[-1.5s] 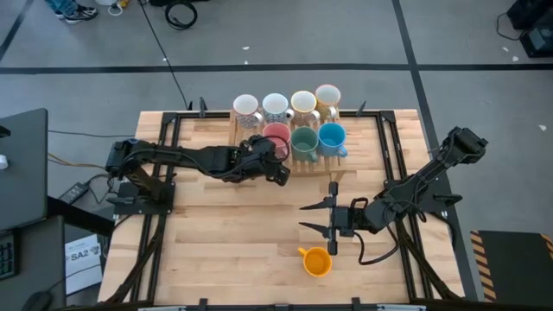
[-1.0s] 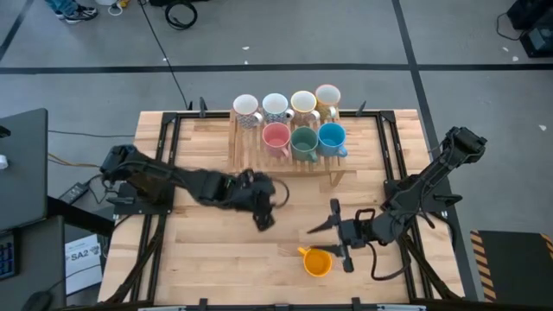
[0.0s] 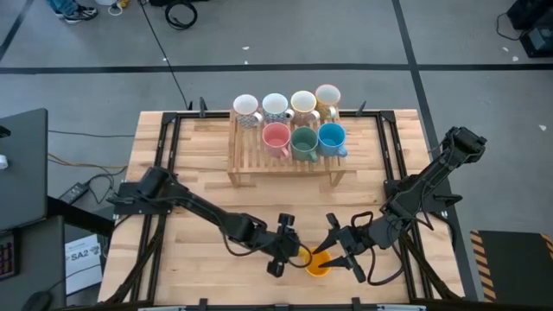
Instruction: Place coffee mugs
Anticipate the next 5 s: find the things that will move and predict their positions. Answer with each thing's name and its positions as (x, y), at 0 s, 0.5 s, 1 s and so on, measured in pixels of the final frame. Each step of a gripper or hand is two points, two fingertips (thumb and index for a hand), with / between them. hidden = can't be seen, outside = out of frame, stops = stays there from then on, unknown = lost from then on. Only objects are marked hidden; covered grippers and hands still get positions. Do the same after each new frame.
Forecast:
yellow mug: (316, 261) (317, 261) (317, 260) (300, 240) (279, 215) (258, 180) (247, 149) stops
robot's left gripper: (300, 241)/(298, 252) (304, 246)/(301, 256) (303, 250)/(302, 256) (297, 254)/(296, 258) (270, 238)/(269, 243) (237, 181)/(239, 184) (231, 153)/(234, 155) (234, 153)/(237, 155) (234, 153)/(238, 157) (234, 155)/(239, 159) (237, 150)/(241, 154)

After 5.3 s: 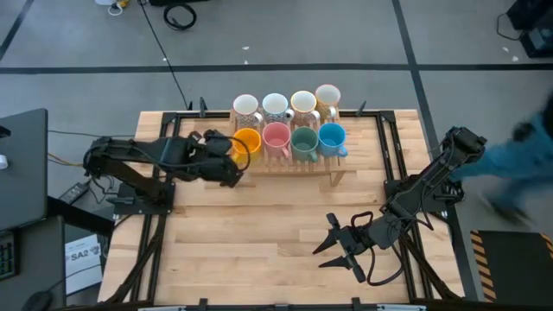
robot's left gripper: (227, 151)/(231, 155) (220, 159)/(225, 163) (235, 162)/(239, 166) (238, 165)/(242, 169) (226, 162)/(230, 166) (234, 161)/(239, 164) (244, 158)/(248, 162) (250, 156)/(254, 159) (238, 160)/(243, 164) (233, 161)/(238, 164) (250, 158)/(254, 162)

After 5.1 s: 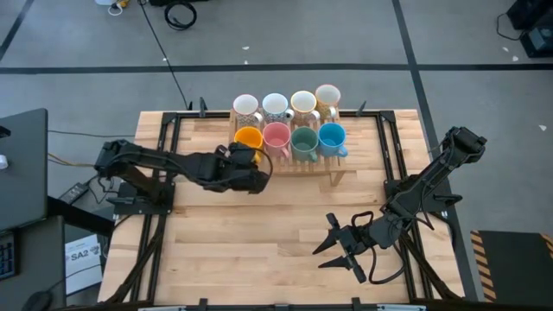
robot's left gripper: (251, 158)/(256, 161) (253, 157)/(258, 160) (255, 191)/(258, 196) (237, 220)/(238, 226) (200, 190)/(201, 197) (197, 181)/(198, 187) (203, 195)/(203, 201) (213, 177)/(214, 183) (213, 162)/(213, 168) (193, 159)/(193, 165) (209, 167)/(210, 173)
robot's right gripper: (318, 268)/(313, 255) (318, 268)/(313, 255) (318, 267)/(313, 255) (319, 266)/(313, 253) (334, 235)/(330, 228) (332, 212)/(330, 207) (335, 201)/(333, 197) (346, 188)/(344, 184) (350, 180)/(348, 176) stops

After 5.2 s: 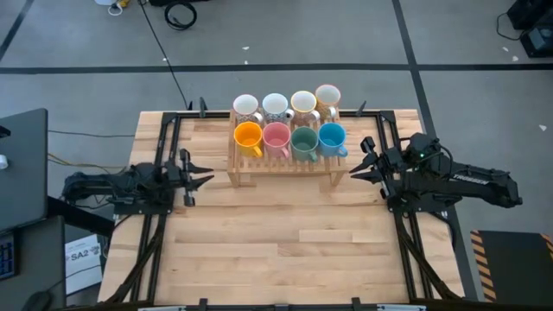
robot's right gripper: (350, 176)/(348, 172) (350, 177)/(348, 173) (354, 189)/(352, 186) (347, 185)/(345, 181) (339, 179)/(338, 176) (337, 180)/(336, 177) (337, 181)/(336, 178) (339, 185)/(338, 182) stops

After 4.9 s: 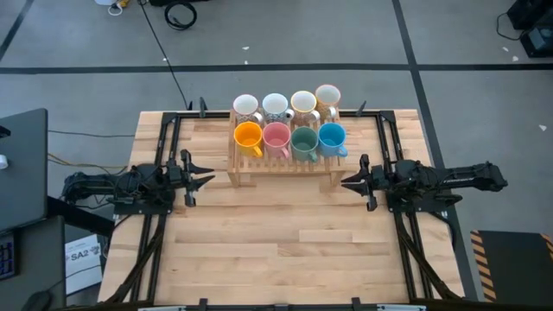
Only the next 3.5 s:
human hand: outside outside outside outside outside (3, 303)/(19, 297) (8, 304)/(25, 295) (15, 304)/(32, 293)

